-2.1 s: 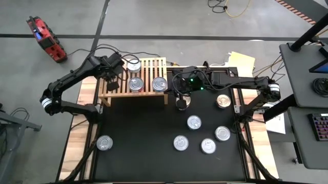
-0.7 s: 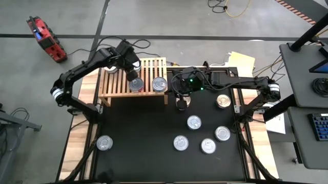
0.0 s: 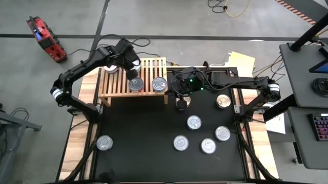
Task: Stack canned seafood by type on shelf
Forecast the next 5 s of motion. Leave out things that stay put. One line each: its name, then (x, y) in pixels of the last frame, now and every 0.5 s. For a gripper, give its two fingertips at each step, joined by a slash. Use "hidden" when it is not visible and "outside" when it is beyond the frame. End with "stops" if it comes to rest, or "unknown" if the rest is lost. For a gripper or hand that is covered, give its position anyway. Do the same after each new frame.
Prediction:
silver-lidded can: (134, 66) (134, 66) (130, 65) (128, 65) stops
gold-lidded can: (183, 101) (183, 101) (183, 101) (183, 101) (183, 101) (183, 101) (183, 101) (183, 101) (183, 101) (183, 105) (182, 107)
gold-lidded can: (182, 104) (182, 104) (182, 104) (182, 104) (182, 104) (182, 104) (182, 104) (182, 104) (182, 104) (182, 108) (182, 110)
left gripper: (140, 65)/(140, 64) (140, 66)/(140, 64) (137, 66)/(137, 65) (134, 66)/(134, 65) (134, 73)/(134, 72) (138, 91)/(138, 89) (143, 108)/(143, 106) (145, 126)/(145, 124) (146, 130)/(146, 129) (146, 130)/(146, 129) (151, 132)/(151, 131)
right gripper: (165, 92)/(165, 94) (165, 92)/(165, 94) (165, 92)/(165, 94) (165, 92)/(165, 94) (167, 93)/(167, 94) (173, 95)/(173, 97) (179, 97)/(179, 99) (184, 99)/(183, 101) (185, 98)/(184, 100) (185, 101)/(185, 103) (186, 103)/(186, 105)

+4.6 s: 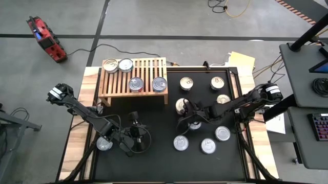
left gripper: (147, 130)/(147, 129) (152, 133)/(152, 131) (158, 135)/(158, 134) (160, 139)/(160, 137) (161, 140)/(161, 139) (167, 134)/(167, 133) (172, 128)/(172, 127) (176, 123)/(176, 122) (172, 124)/(172, 122) (172, 123)/(172, 122) (176, 120)/(176, 118)
right gripper: (186, 101)/(185, 103) (187, 104)/(186, 106) (188, 106)/(188, 108) (188, 106)/(188, 108) (188, 105)/(188, 107) (190, 103)/(190, 105) (192, 102)/(192, 104) (193, 101)/(194, 103) (187, 101)/(191, 104) (182, 103)/(188, 107) (182, 105)/(188, 111)

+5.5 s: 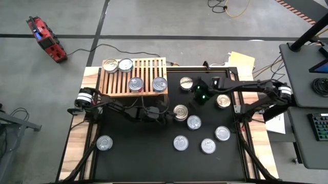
right gripper: (189, 101)/(194, 107) (188, 98)/(195, 105) (187, 99)/(194, 106) (187, 102)/(194, 108) (186, 103)/(193, 108) (186, 104)/(192, 109) (185, 106)/(190, 111) (184, 109)/(189, 113) stops

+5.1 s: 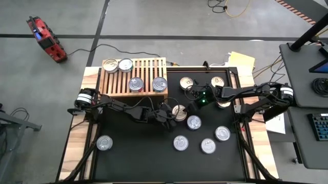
gold-lidded can: (179, 112) (179, 112) (179, 112) (178, 112) (178, 112) (179, 112) (180, 112) (182, 110) (184, 103) (178, 94) (165, 81)
left gripper: (176, 117)/(176, 116) (176, 117)/(176, 116) (176, 117)/(176, 116) (176, 118)/(176, 117) (176, 118)/(176, 117) (176, 119)/(176, 117) (176, 120)/(176, 118) (176, 121)/(176, 119) (174, 118)/(174, 117) (167, 108)/(167, 106) (153, 93)/(153, 92)
right gripper: (182, 110)/(187, 115) (181, 109)/(187, 114) (181, 110)/(186, 114) (181, 110)/(186, 115) (181, 112)/(185, 116) (181, 112)/(185, 116) (182, 113)/(185, 116) (184, 110)/(187, 112) (186, 103)/(188, 105) (180, 94)/(182, 96) (167, 81)/(170, 83)

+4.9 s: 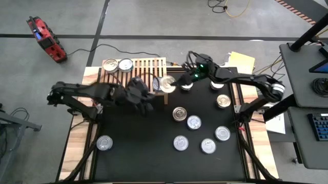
gold-lidded can: (168, 84) (152, 69) (153, 64) (156, 65) (157, 66) (159, 66) stops
left gripper: (155, 96)/(155, 95) (142, 81)/(142, 80) (143, 75)/(143, 74) (143, 74)/(143, 72) (147, 72)/(147, 71) (150, 71)/(150, 70) (153, 70)/(153, 68) (154, 69)/(154, 67) stops
right gripper: (171, 84)/(173, 86) (154, 70)/(157, 72) (155, 64)/(158, 66) (157, 65)/(160, 67) (159, 63)/(162, 66) (161, 62)/(164, 65) (163, 60)/(166, 63) (168, 61)/(171, 63) (173, 61)/(175, 63) (178, 61)/(180, 63) (178, 61)/(180, 63)

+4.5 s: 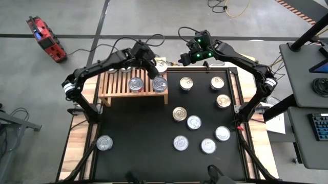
gold-lidded can: (160, 67) (160, 67) (160, 67) (158, 66) (157, 66) (151, 66) stops
left gripper: (156, 66)/(156, 65) (155, 66)/(155, 65) (154, 66)/(154, 65) (153, 66)/(153, 65) (153, 66)/(153, 64) (146, 65)/(146, 63) (148, 65)/(148, 64) (148, 65)/(148, 64) (143, 64)/(143, 63) stops

